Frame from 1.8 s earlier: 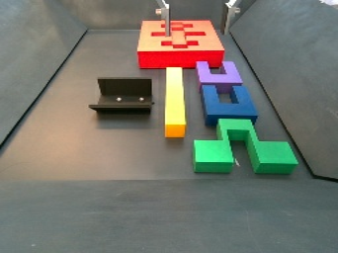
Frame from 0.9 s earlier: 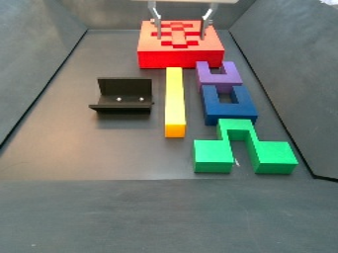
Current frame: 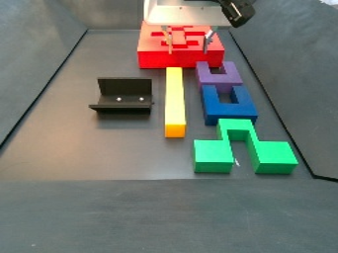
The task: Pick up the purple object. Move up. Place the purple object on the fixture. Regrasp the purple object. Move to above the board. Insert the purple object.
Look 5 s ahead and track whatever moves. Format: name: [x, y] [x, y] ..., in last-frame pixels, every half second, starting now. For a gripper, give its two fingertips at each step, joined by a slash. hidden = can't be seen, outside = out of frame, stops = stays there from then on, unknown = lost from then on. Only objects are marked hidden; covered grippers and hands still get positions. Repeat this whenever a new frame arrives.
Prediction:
purple U-shaped block: [219, 78] [219, 78] [219, 78] [219, 78] [216, 77] [215, 77] [215, 77] [209, 69] [200, 55] [191, 41] [178, 36]
gripper: [169, 51]/[201, 51] [174, 59]/[205, 59] [180, 66]/[210, 65] [180, 69]/[210, 68] [189, 69]/[202, 69] [189, 68]/[203, 68] [190, 69]/[204, 69] [187, 66]/[201, 66] [186, 48]/[200, 49] [163, 27]/[179, 29] [153, 22]/[170, 23]

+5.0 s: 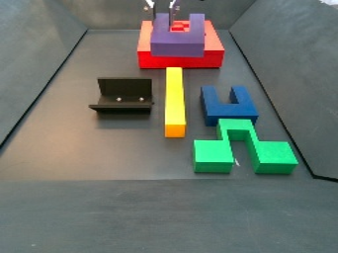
purple U-shaped block: [178, 36] [168, 38] [155, 46] [153, 48] [144, 57] [135, 67] [126, 78] [121, 81] stops
gripper: [153, 22]/[170, 23] [143, 23]/[160, 22] [130, 25]/[148, 27] [125, 28]/[144, 28] [118, 31]/[136, 32] [107, 42]/[126, 43] [100, 57]/[118, 59] [93, 64]/[111, 65] [86, 63]/[118, 66] [69, 44]/[111, 49] [58, 40]/[103, 43]

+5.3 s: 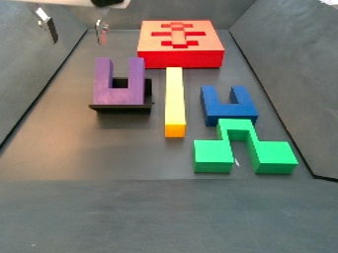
purple U-shaped block: [119, 82] [119, 82] [119, 82] [119, 82] [120, 82] [120, 81] [121, 81] [122, 81] [121, 76] [113, 45] [103, 0]
gripper: [54, 39]/[98, 42] [54, 35]/[97, 38] [61, 35]/[104, 39] [70, 52]/[111, 53] [77, 63]/[117, 63] [84, 73]/[122, 72] [96, 73]/[113, 72] [97, 73]/[114, 72] [98, 73]/[114, 73] [85, 36]/[104, 35] outside

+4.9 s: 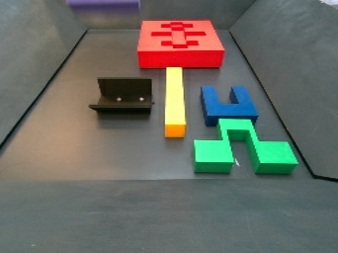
purple U-shaped block: [103, 0] hidden hidden hidden hidden [179, 0] [176, 0] [178, 3] [178, 7] [178, 10] [177, 13]
gripper: outside outside outside outside outside outside outside outside outside outside [158, 1]/[170, 1]

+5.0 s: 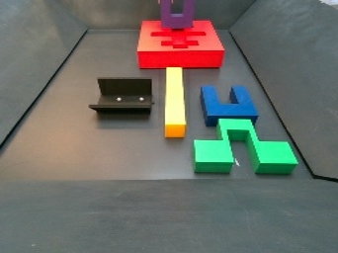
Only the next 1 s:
purple U-shaped block: [177, 13] [178, 15] [177, 22]
gripper: [158, 1]/[170, 1] [159, 5]/[171, 5] [159, 16]/[170, 15]

